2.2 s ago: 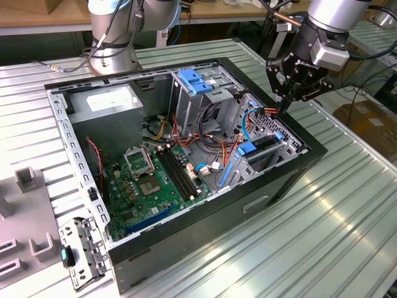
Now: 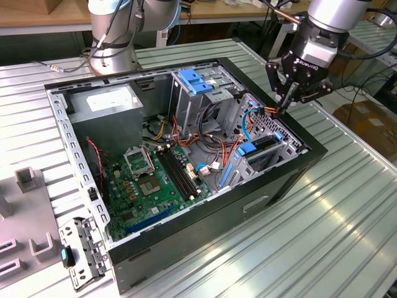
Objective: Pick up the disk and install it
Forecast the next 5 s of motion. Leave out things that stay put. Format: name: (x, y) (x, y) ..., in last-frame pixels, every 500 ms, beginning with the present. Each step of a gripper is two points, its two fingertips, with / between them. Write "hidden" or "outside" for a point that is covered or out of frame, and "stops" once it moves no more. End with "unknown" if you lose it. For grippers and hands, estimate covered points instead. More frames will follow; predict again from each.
gripper: (279, 109)/(282, 110) (277, 110)/(280, 111) (277, 110)/(280, 111) (277, 110)/(280, 111) (277, 110)/(279, 111) (277, 110)/(279, 112) (277, 110)/(279, 112) (274, 111)/(277, 113) (272, 112)/(275, 113) stops

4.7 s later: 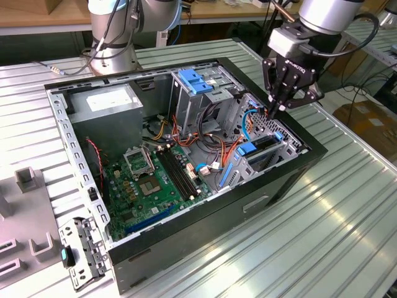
black power cable connector: (271, 115) (271, 116) (271, 117) (269, 119) (268, 121) (267, 123) (266, 125) (265, 126) (266, 128) (266, 129) (265, 131)
gripper: (272, 112)/(274, 114) (272, 112)/(274, 115) (272, 113)/(274, 115) (272, 113)/(274, 115) (271, 117)/(273, 119) (269, 120)/(271, 122) (268, 121)/(270, 124) (268, 122)/(270, 125) (268, 124)/(270, 126) (269, 125)/(271, 128) (268, 127)/(270, 130)

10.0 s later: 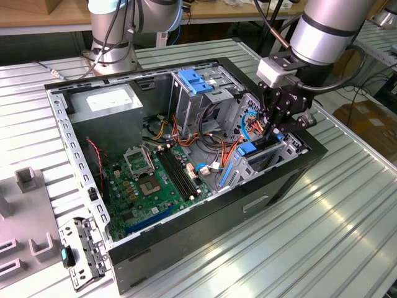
gripper: (268, 134)/(270, 136) (268, 130)/(272, 135) (269, 129)/(274, 133) (271, 131)/(272, 131) (271, 131)/(272, 131) (271, 131)/(272, 131) (271, 131)/(271, 131) (268, 133)/(268, 133) (268, 131)/(268, 131) (271, 125)/(271, 126) (271, 122)/(271, 122)

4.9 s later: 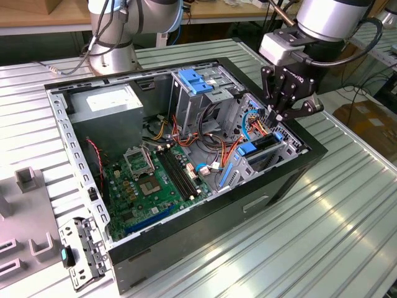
gripper: (271, 123)/(272, 123) (268, 120)/(269, 120) (269, 118)/(269, 118) (269, 112)/(269, 113) (267, 111)/(267, 112) (265, 109)/(265, 109) (264, 107)/(264, 107) (263, 107)/(263, 107) (261, 106)/(262, 106) (260, 106)/(265, 110) (259, 109)/(266, 114)

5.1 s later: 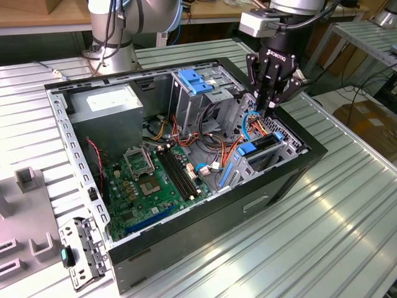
blue SATA cable connector: (262, 114) (262, 116) (260, 118) (257, 120) (258, 121) (259, 123) (260, 124) (260, 126) (259, 128) (259, 129) (260, 131)
gripper: (259, 110)/(267, 115) (263, 114)/(266, 116) (263, 115)/(266, 117) (259, 118)/(262, 120) (259, 118)/(261, 120) (259, 119)/(261, 121) (262, 123)/(264, 125) (262, 125)/(264, 127) (262, 126)/(264, 128) (262, 127)/(264, 129) (262, 130)/(264, 132)

